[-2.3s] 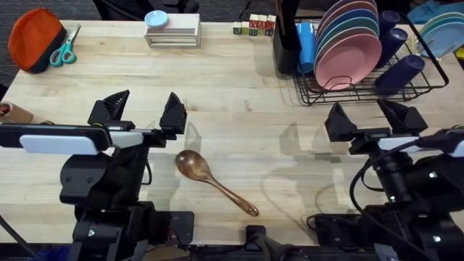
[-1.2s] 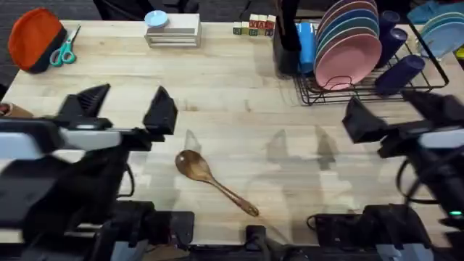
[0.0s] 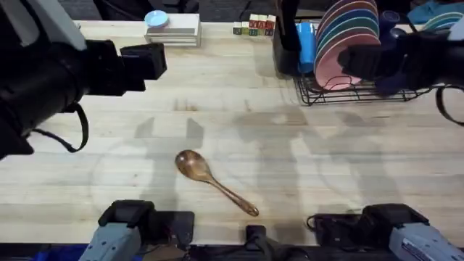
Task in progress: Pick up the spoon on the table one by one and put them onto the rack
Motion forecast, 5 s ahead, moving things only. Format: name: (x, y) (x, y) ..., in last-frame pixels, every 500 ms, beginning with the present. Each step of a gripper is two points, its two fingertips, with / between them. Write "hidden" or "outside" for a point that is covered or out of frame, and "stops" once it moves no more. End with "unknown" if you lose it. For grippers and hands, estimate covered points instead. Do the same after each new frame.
robot's right gripper: (343, 50)/(383, 43) (284, 94)/(314, 63) (252, 134)/(272, 93) (237, 148)/(258, 111) (229, 156)/(250, 123) (218, 181)/(235, 146) (217, 182)/(233, 147) (212, 180)/(226, 145) (208, 191)/(220, 155) (209, 196)/(221, 162) (212, 183)/(214, 175)

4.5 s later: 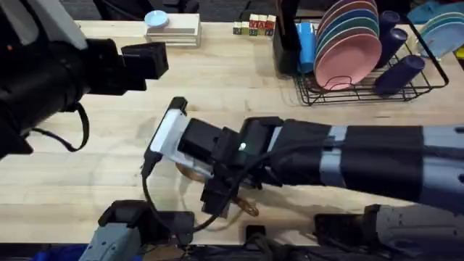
wooden spoon: (214, 181) (214, 179) (216, 175) (225, 149) (239, 122) (249, 36) (287, 7) (289, 9) (290, 12) (290, 20) (290, 26)
robot's left gripper: (97, 46)/(151, 48) (98, 46)/(151, 49) (98, 46)/(151, 49) (98, 46)/(151, 49) (94, 36)/(149, 39) stops
robot's right gripper: (209, 196)/(221, 162) (212, 183)/(214, 175) (213, 179)/(213, 178) (219, 144)/(219, 144) (237, 121)/(237, 121) (249, 31)/(250, 31) outside outside outside (294, 5)/(295, 5) (293, 22)/(293, 22)

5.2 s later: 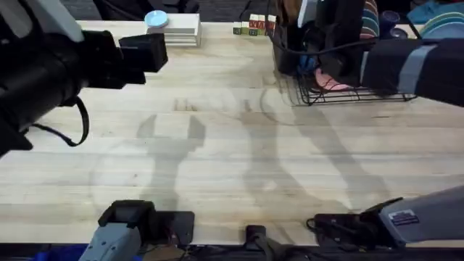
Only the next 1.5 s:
robot's right gripper: (291, 22)/(295, 22) (292, 12)/(308, 8) (313, 36)/(359, 23) (357, 53)/(416, 38)

